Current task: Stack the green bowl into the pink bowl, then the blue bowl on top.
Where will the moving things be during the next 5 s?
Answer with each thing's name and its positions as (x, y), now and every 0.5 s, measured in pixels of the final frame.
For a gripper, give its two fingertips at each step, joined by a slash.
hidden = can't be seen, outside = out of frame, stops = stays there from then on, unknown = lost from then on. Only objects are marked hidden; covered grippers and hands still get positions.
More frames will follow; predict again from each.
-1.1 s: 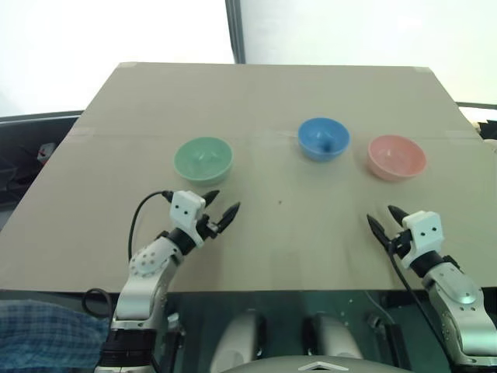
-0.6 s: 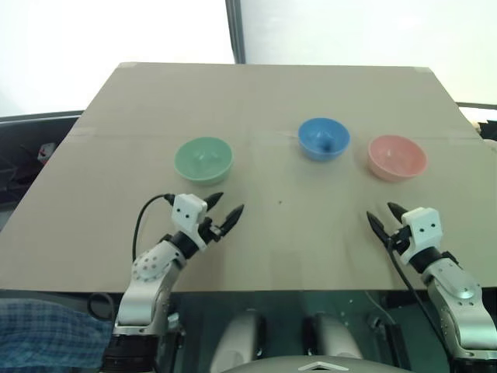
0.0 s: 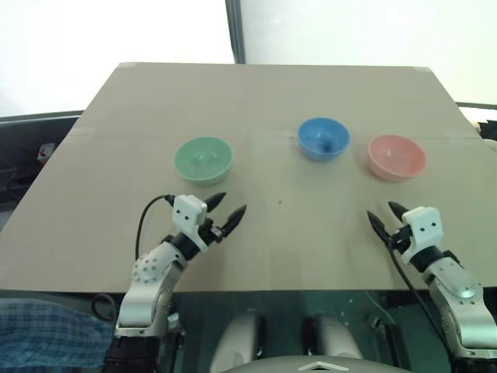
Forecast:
pink bowl: (397, 158) (397, 158) (398, 155) (381, 162) (335, 183) (297, 200) (294, 201) stops
green bowl: (203, 161) (203, 161) (203, 161) (203, 161) (203, 161) (203, 161) (203, 161) (203, 161) (202, 161) (199, 163) (191, 160)
left gripper: (226, 193)/(246, 205) (245, 185)/(263, 202) (252, 184)/(269, 203) (253, 183)/(270, 203) (253, 185)/(269, 205) (252, 184)/(268, 204) (249, 175)/(266, 194) (231, 158)/(251, 174) (206, 170)/(226, 187) (201, 175)/(222, 192) (199, 169)/(215, 179)
right gripper: (388, 202)/(367, 211) (385, 164)/(367, 179) (385, 153)/(370, 169) (371, 171)/(360, 185) (327, 194)/(320, 208) (299, 205)/(294, 222) (336, 168)/(321, 197) (381, 142)/(361, 175) (401, 133)/(380, 168) (403, 140)/(386, 180) (405, 139)/(387, 179)

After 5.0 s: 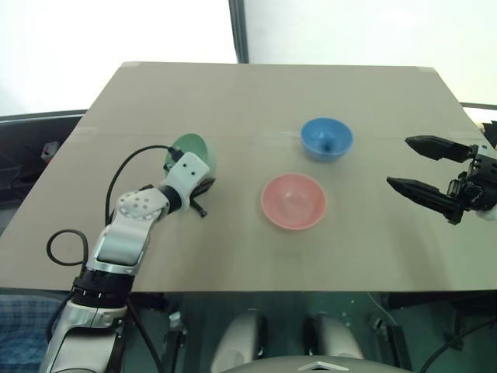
green bowl: (191, 160) (226, 171) (269, 186) (295, 195) stops
blue bowl: (324, 139) (324, 139) (324, 139) (324, 139) (324, 139) (324, 139) (319, 138) (325, 132) (319, 119) (299, 172) (292, 194)
left gripper: (199, 169)/(215, 179) (235, 175)/(240, 193) (280, 184)/(270, 211) (307, 175)/(294, 211) (245, 127)/(259, 161) (203, 135)/(224, 161) (186, 144)/(210, 167) (188, 148)/(211, 171) (194, 144)/(215, 167) (208, 144)/(225, 169) (211, 143)/(229, 169)
right gripper: (405, 139)/(387, 179) (404, 141)/(385, 180) (402, 143)/(382, 180) (397, 142)/(376, 178) (380, 129)/(357, 162) (326, 130)/(311, 159) (315, 142)/(304, 164) (315, 145)/(306, 154) (309, 134)/(302, 147) (290, 162)/(288, 188) (297, 169)/(296, 199)

